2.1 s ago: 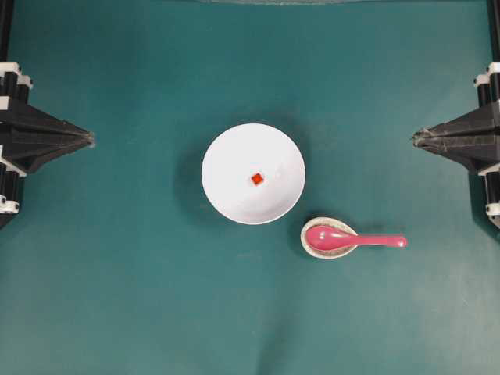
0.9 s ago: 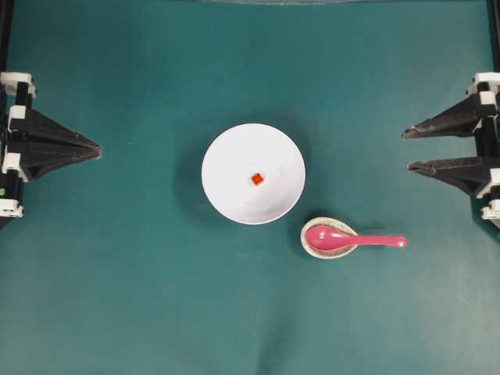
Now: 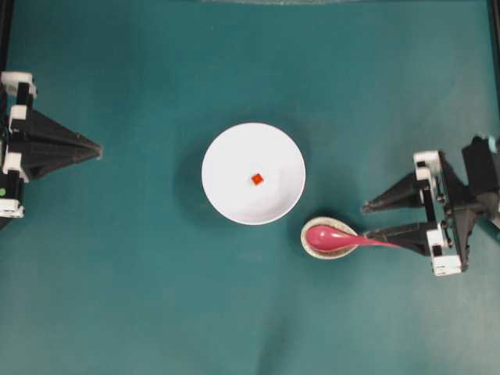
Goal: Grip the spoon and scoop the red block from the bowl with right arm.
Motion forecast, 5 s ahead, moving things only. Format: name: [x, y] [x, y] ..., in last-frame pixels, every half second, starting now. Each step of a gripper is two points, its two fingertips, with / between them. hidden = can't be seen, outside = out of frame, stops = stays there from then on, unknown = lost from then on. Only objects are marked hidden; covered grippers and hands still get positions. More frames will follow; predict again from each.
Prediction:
pink spoon: [353, 239] [353, 239] [353, 239] [353, 239] [353, 239] [353, 239] [353, 239] [353, 239] [353, 240] [353, 234] [353, 215]
robot's right gripper: [373, 244]/[367, 200] [369, 251]/[368, 209] [365, 261]/[366, 220] [368, 258]/[369, 217] [369, 262]/[368, 221] [369, 260]/[369, 219] [369, 257]/[369, 222] [369, 255]/[369, 223] [369, 253]/[369, 226] [372, 247]/[371, 220] [370, 231]/[370, 202]

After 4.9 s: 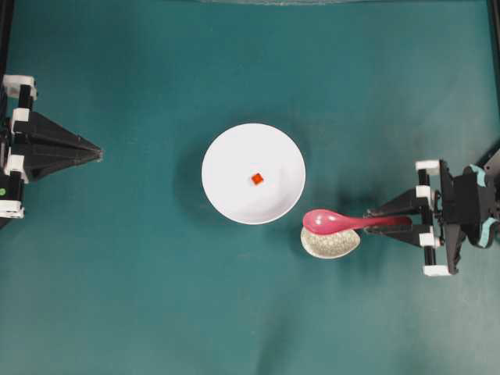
pink spoon: [354, 222] [348, 186] [338, 169] [307, 160] [285, 166] [291, 172] [289, 182] [270, 174] [254, 164] [252, 163] [252, 158]
small red block: [257, 179] [257, 179] [257, 179] [257, 179] [257, 179] [257, 179] [255, 178] [240, 169] [225, 159] stops
robot's right gripper: [371, 235]/[371, 206] [366, 197]/[366, 167] [363, 174]/[361, 143] [328, 166]/[327, 137] [303, 170]/[305, 144] [306, 179]/[308, 153] [300, 185]/[303, 160] [282, 178]/[285, 152] [267, 168]/[270, 142] [265, 167]/[268, 141] [265, 162]/[268, 135]

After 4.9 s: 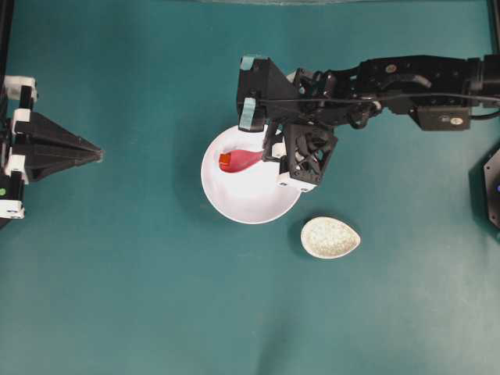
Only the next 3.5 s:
pink spoon: [251, 159] [263, 155] [273, 148] [276, 146] [278, 145] stops
small red block: [224, 159] [235, 156] [245, 147] [244, 145] [242, 143] stops
robot's right gripper: [264, 163]/[267, 136] [276, 161]/[279, 134] [293, 160]/[297, 132] [296, 169]/[299, 141] [294, 163]/[297, 134] [298, 156]/[301, 125] stops

